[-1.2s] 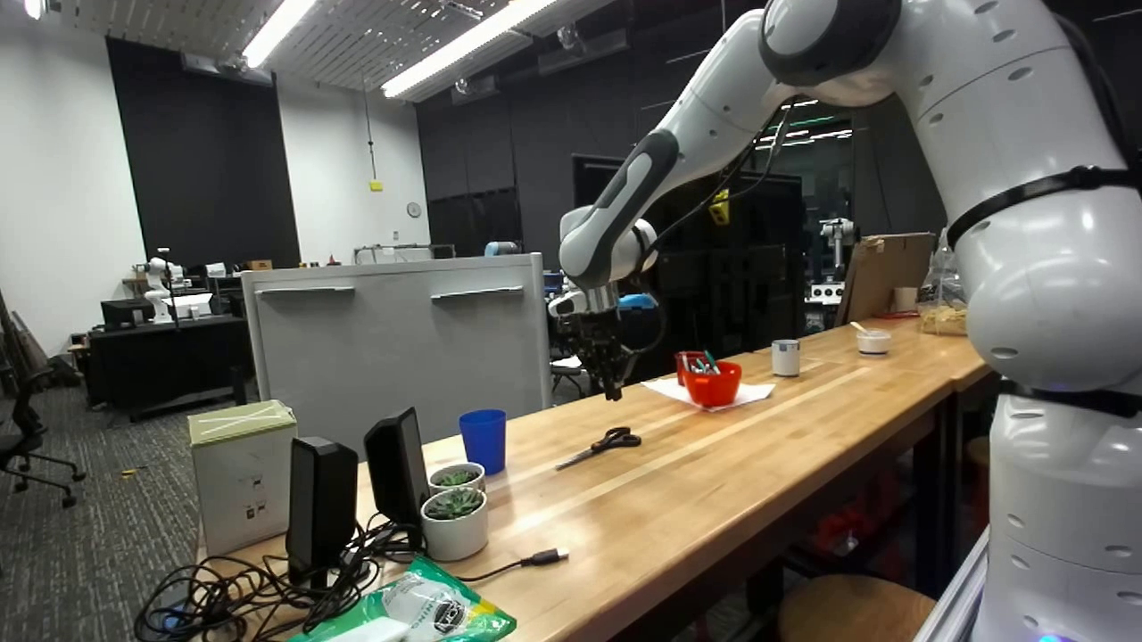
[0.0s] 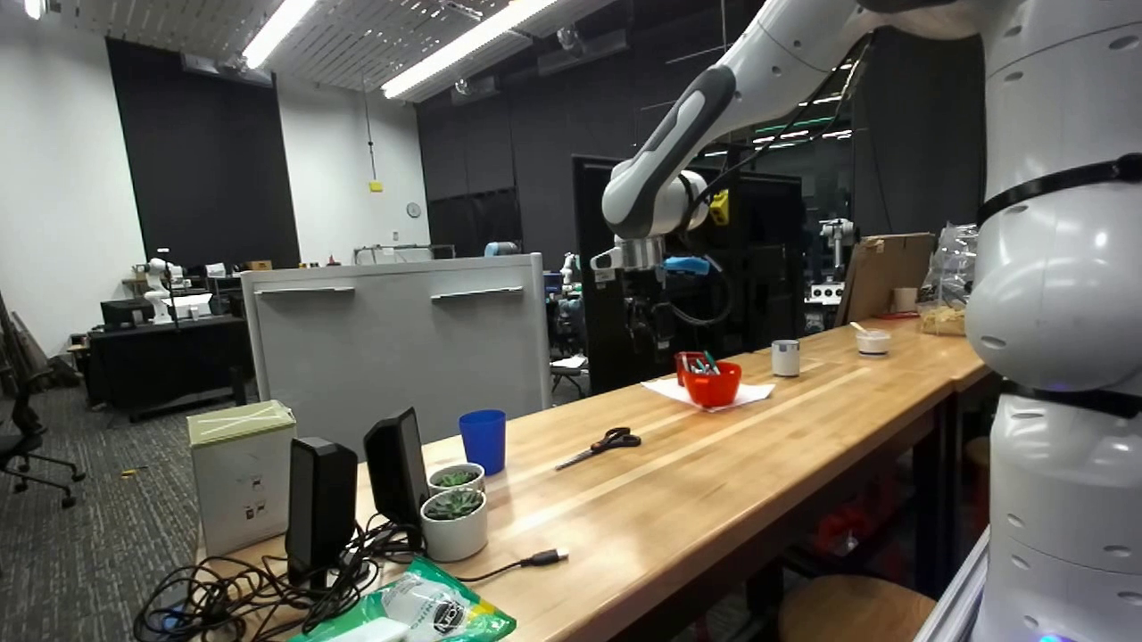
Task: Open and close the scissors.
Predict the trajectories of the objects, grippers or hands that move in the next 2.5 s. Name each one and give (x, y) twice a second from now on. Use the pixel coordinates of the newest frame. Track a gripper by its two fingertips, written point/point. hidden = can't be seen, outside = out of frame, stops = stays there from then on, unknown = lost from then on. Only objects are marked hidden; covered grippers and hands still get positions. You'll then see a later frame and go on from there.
gripper: (640, 353)/(661, 362) (643, 353)/(662, 363) (637, 348)/(640, 361) (652, 340)/(638, 353) (678, 337)/(651, 347) (693, 343)/(659, 352)

